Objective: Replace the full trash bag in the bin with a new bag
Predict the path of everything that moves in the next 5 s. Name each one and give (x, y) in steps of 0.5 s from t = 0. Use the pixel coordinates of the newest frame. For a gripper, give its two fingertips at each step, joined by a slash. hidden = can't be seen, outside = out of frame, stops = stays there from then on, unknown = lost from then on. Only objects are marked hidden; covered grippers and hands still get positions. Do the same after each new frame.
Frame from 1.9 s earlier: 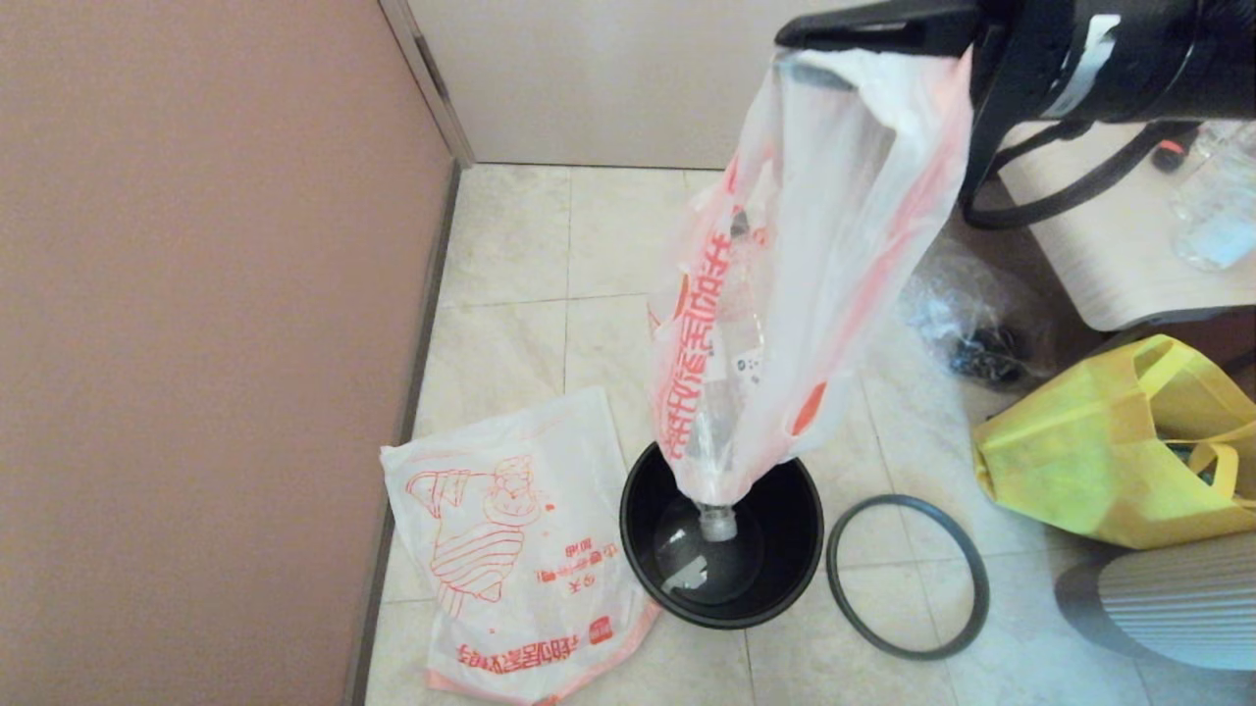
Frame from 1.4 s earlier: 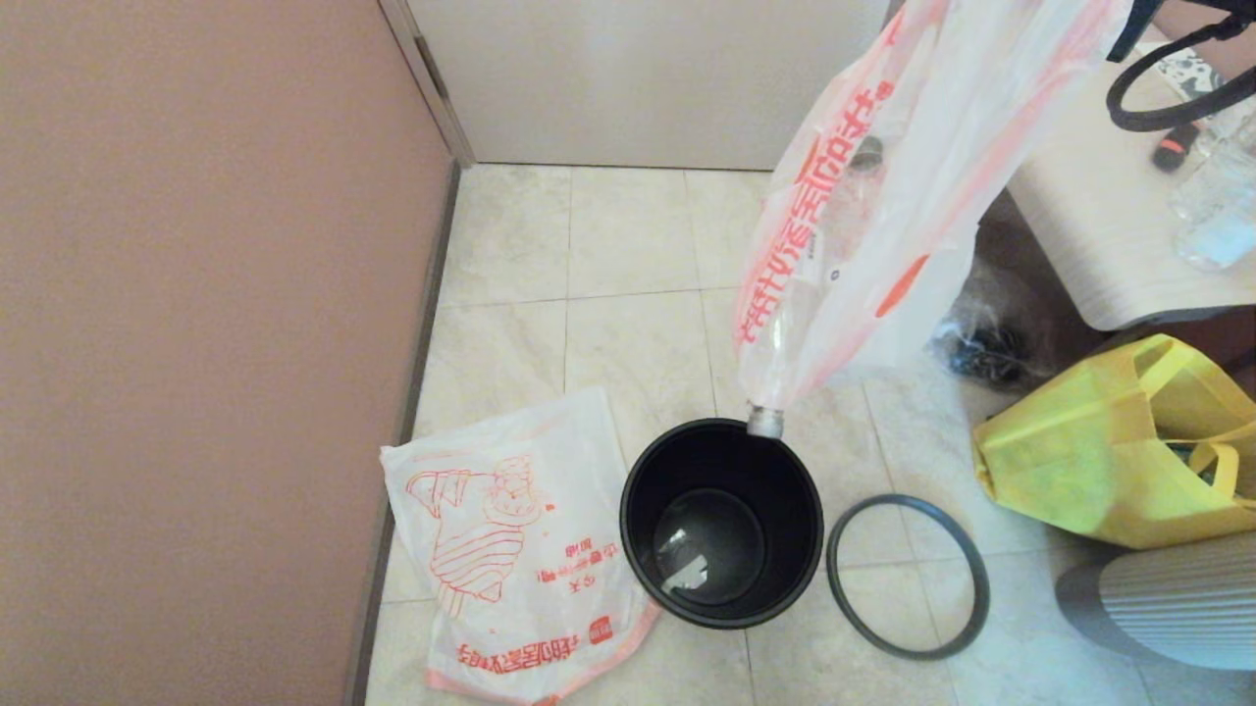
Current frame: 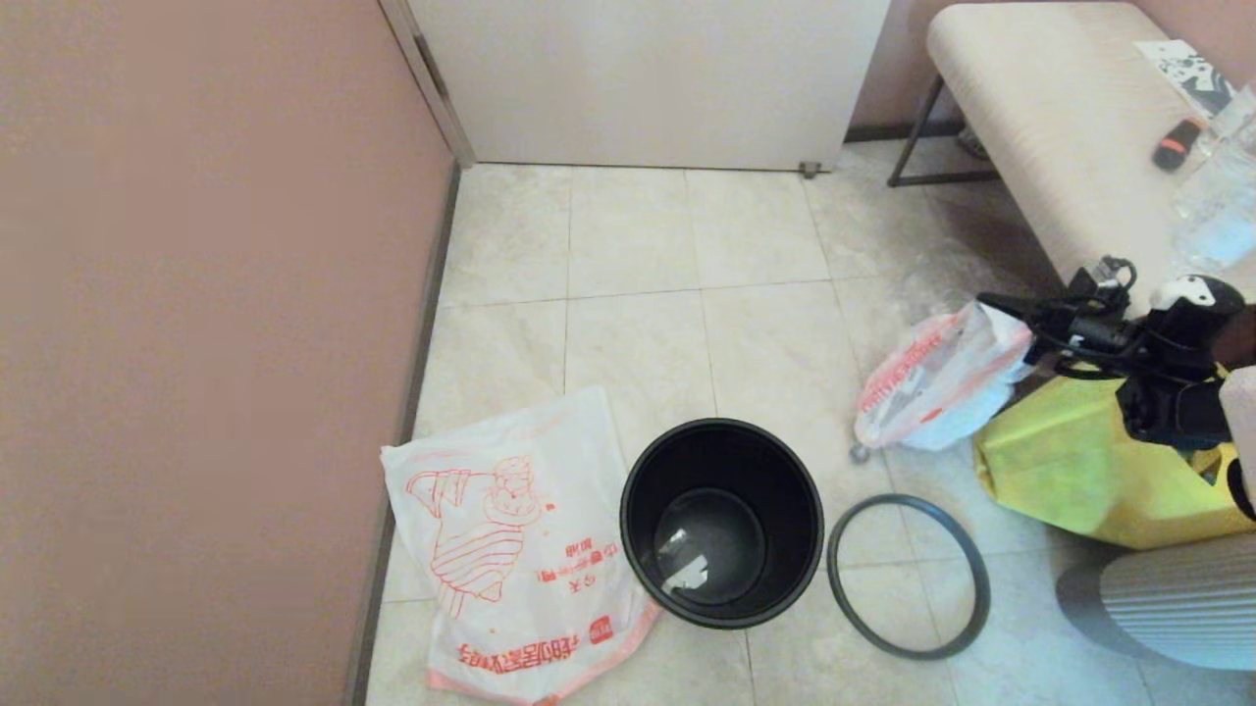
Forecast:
filled white and red trash bag: (942, 378) (922, 406) (920, 416) stops
robot's right gripper: (978, 293)/(978, 294) (940, 341)/(939, 342) (911, 383)/(912, 384) (975, 380)/(976, 381) (997, 379)/(1017, 388) (1000, 378)/(1055, 400) (996, 407)/(1033, 419) (1046, 435)/(1048, 435) (1157, 500)/(1160, 500) outside outside

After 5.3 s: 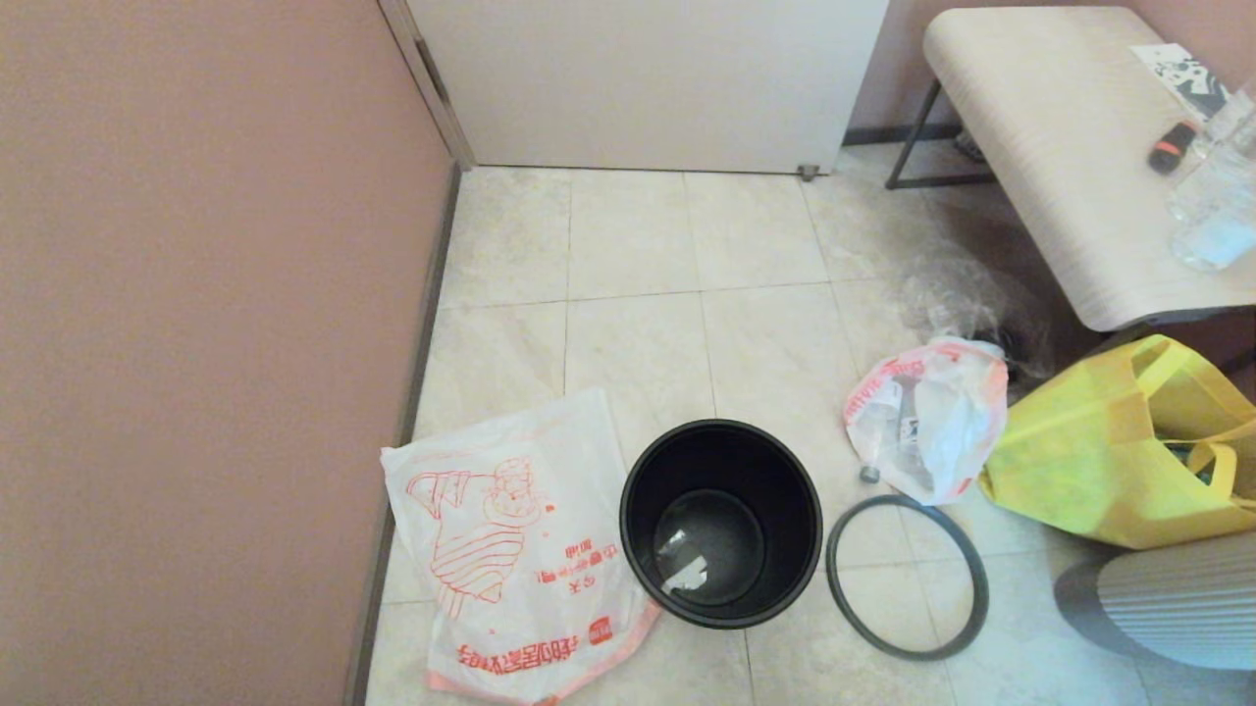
robot's left gripper: outside outside outside outside outside outside (70, 665)/(73, 666) (237, 591)/(239, 592) (378, 575)/(380, 576) (444, 552)/(445, 552) (501, 559)/(502, 559)

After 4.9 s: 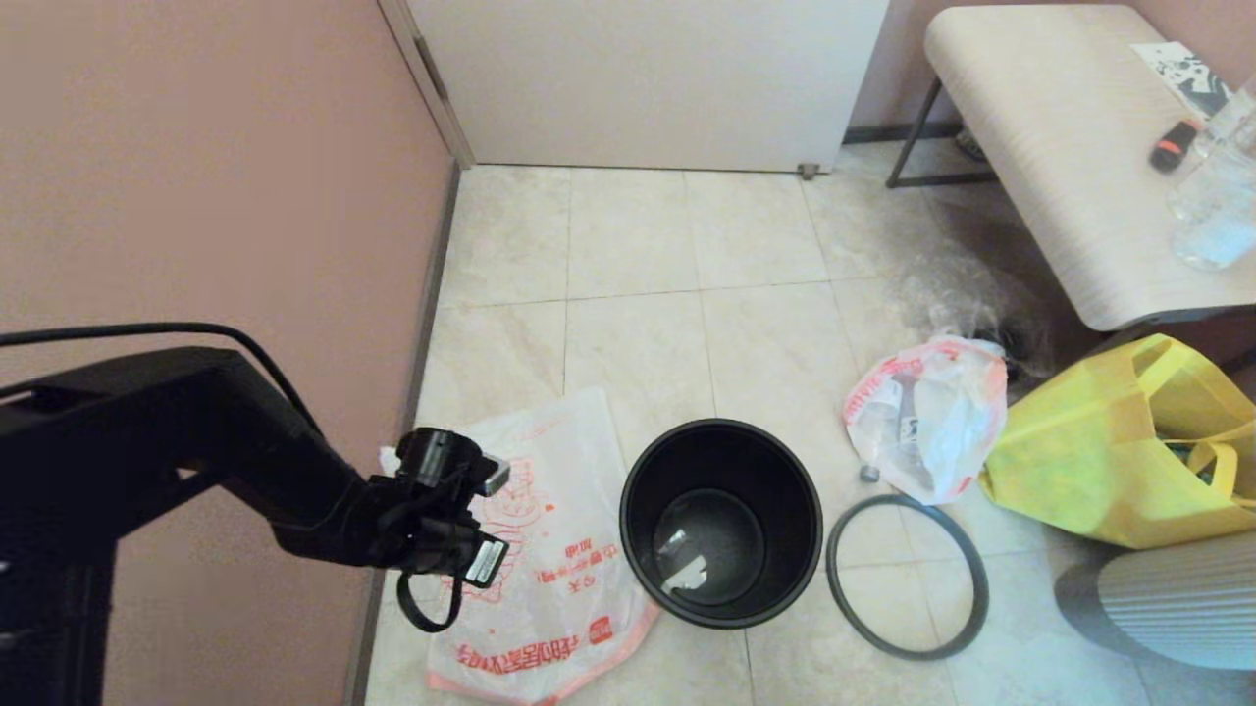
robot's left gripper: (485, 553)/(486, 554) (528, 588)/(528, 588) (565, 549)/(589, 565) (601, 502)/(642, 526) (597, 519)/(639, 553) (597, 511)/(639, 549) (590, 505)/(633, 543) (586, 508)/(620, 538) (598, 522)/(598, 523) (577, 503)/(578, 503) (525, 513)/(526, 514)

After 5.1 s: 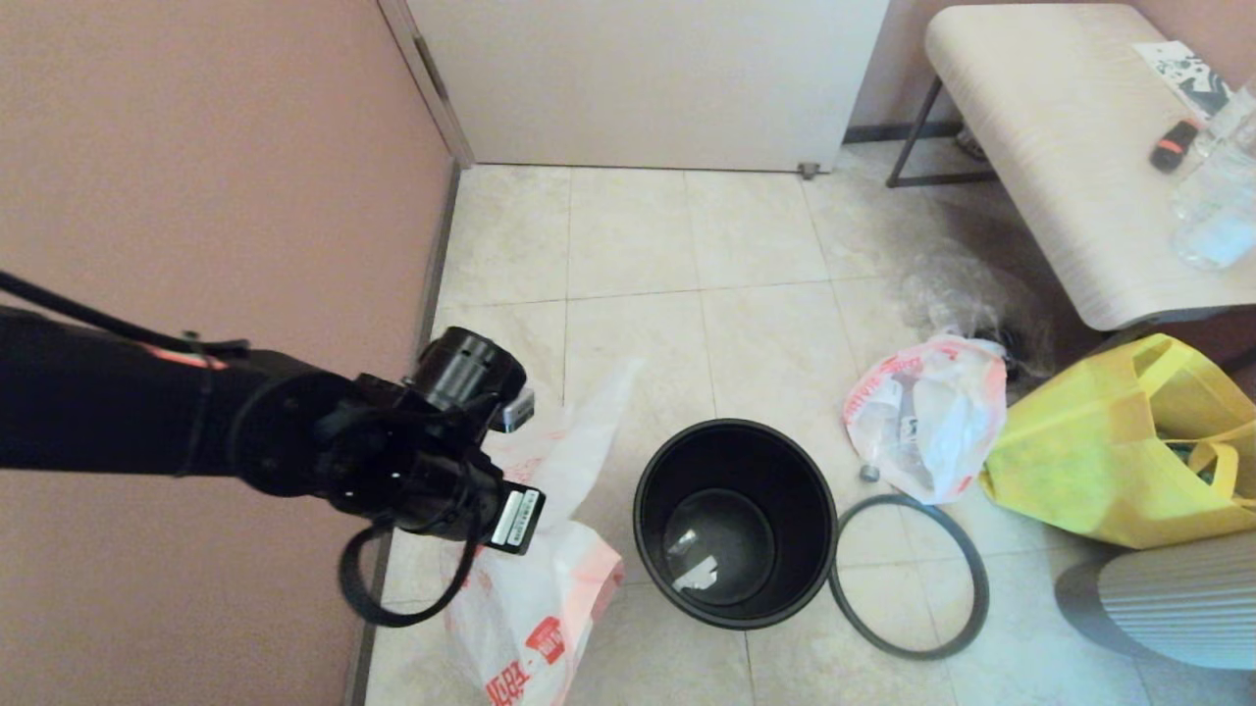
empty white bag with red print: (530, 543) (507, 572) (506, 556) (592, 522) (630, 537) (644, 561) (665, 589) (677, 587) (691, 571) (677, 563) (669, 564)
robot's left gripper: (510, 522)/(512, 522) (458, 566)/(460, 567) (422, 595)/(423, 597) (486, 591)/(487, 592) (594, 492)/(595, 492) (653, 498)/(654, 498) (689, 530)/(690, 530) (687, 520)/(688, 519) (693, 490)/(694, 490) (667, 481)/(668, 481) (661, 475)/(662, 474)
robot's right gripper: outside outside outside outside outside outside outside outside (970, 410)/(972, 410) (797, 404)/(798, 404) (770, 438)/(772, 438)

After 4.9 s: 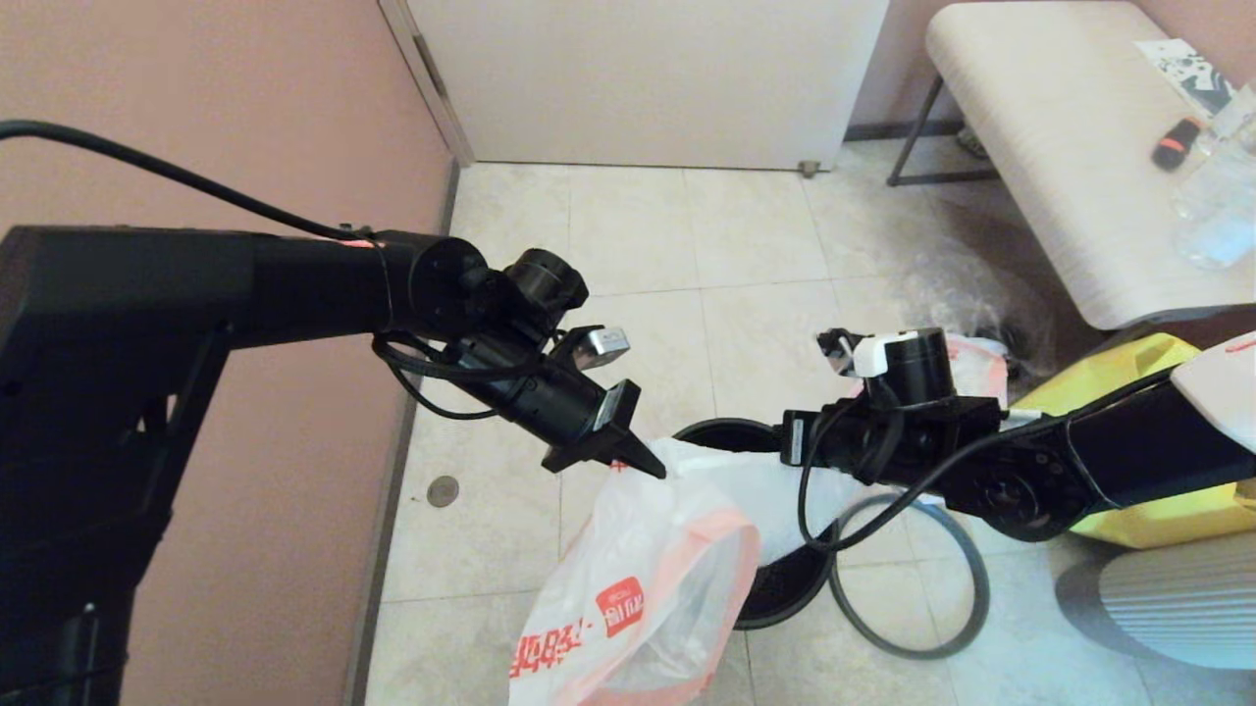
empty white bag with red print: (673, 561) (657, 571) (653, 571) (648, 578) (649, 601) (660, 605) (664, 595) (666, 588) (673, 584) (683, 580) (687, 578)
robot's left gripper: (660, 478)/(661, 477) (666, 463)/(668, 463) (666, 461)/(670, 460) (632, 433)/(677, 415) (530, 457)/(596, 422) (492, 464)/(555, 410) (491, 457)/(555, 399) (503, 471)/(570, 415) stops
robot's right gripper: (781, 426)/(782, 426) (746, 453)/(747, 453) (742, 473)/(743, 473) (740, 474)/(741, 474) (730, 484)/(731, 484) (727, 498)/(728, 498) (729, 479)/(730, 479) (750, 459)/(751, 459) (755, 436)/(757, 436) (770, 416)/(772, 416) (805, 420)/(807, 421)

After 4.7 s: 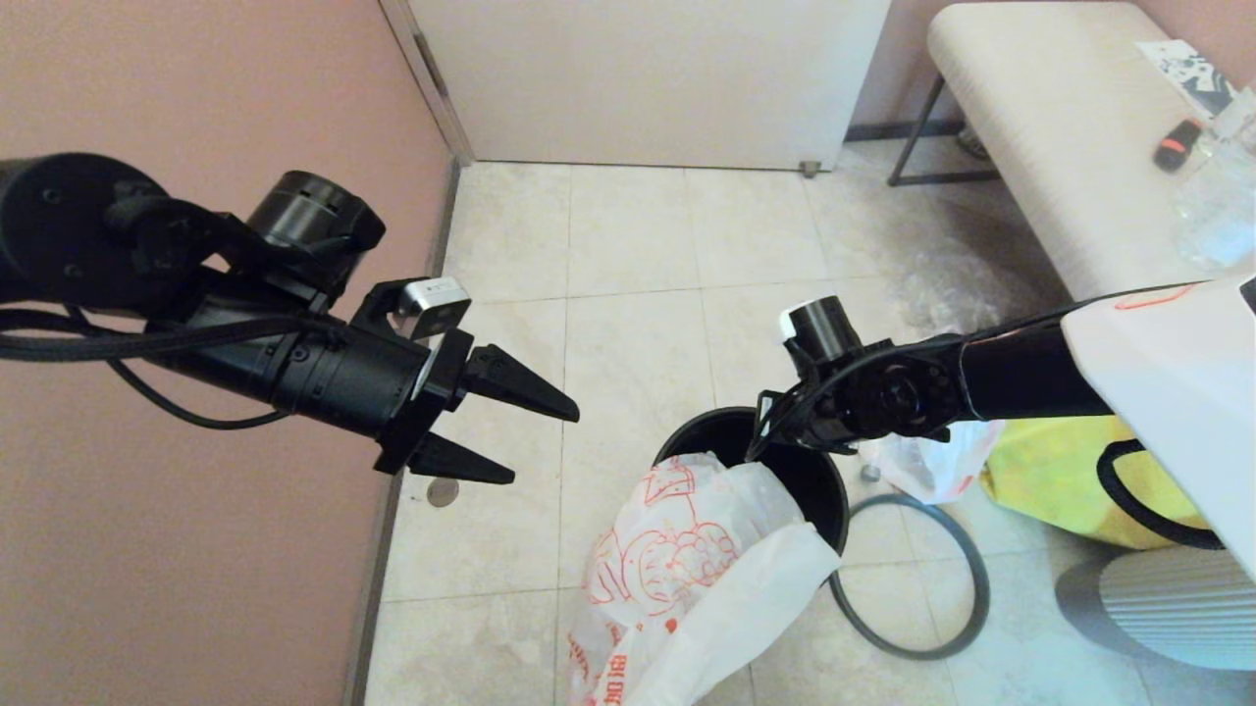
empty white bag with red print: (687, 578) (687, 578) (687, 578) (687, 578) (685, 579) (681, 582) (680, 583) (684, 586) (679, 589) (677, 593) (675, 603)
robot's left gripper: (509, 476)/(577, 420) (510, 477)/(578, 421) (509, 476)/(577, 420) (516, 463)/(558, 428) (533, 444)/(535, 444) (533, 444)/(534, 443) (533, 444)/(534, 443) (530, 439)/(531, 438) (525, 429)/(526, 428) stops
robot's right gripper: (783, 424)/(784, 424) (828, 424)/(830, 425) (803, 478)/(857, 490) (761, 531)/(848, 545) (741, 558)/(838, 574) (783, 559)/(785, 559) (790, 545)/(792, 546) (764, 467)/(765, 468) (744, 473)/(745, 473) (764, 491)/(765, 491) (763, 494)/(764, 494)

